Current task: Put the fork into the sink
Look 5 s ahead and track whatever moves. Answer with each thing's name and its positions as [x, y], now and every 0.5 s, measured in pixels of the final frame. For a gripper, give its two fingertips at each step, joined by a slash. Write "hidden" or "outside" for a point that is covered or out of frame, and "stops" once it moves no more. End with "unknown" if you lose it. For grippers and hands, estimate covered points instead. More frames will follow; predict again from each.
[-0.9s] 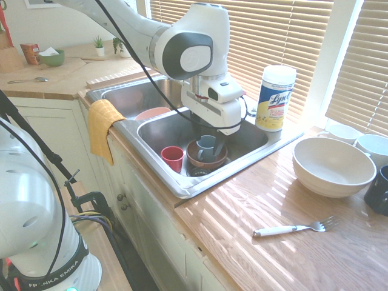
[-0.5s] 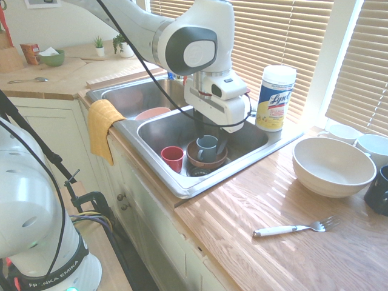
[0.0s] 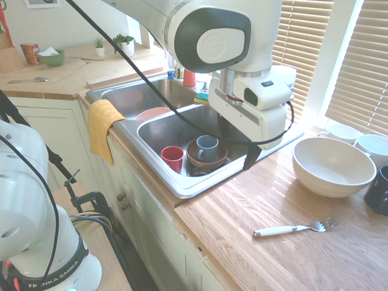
fork with white handle: [296, 228] [296, 228] [296, 228] [296, 228] [296, 228] [296, 229] [302, 229] [277, 131] [225, 95] [221, 121] [213, 141]
gripper: [248, 168]/[228, 148] [271, 216]/[249, 190] [281, 241]/[259, 213] [283, 243]/[264, 214] [284, 244]/[265, 215] [277, 235]/[272, 226] [274, 237]/[273, 235] [267, 154]/[266, 152] [212, 99]/[211, 98] [214, 124]/[213, 123] [205, 145]/[205, 144]

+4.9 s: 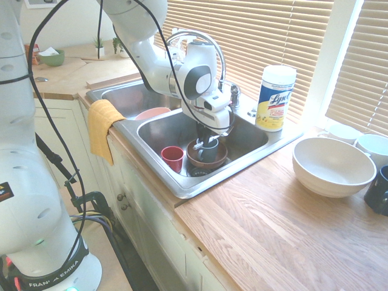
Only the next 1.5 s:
fork with white handle: [213, 138] [211, 157] [209, 166] [209, 167]
gripper: [206, 142]/[205, 142] [205, 160]/[204, 159] [204, 170]/[203, 170] [203, 170]/[202, 169]

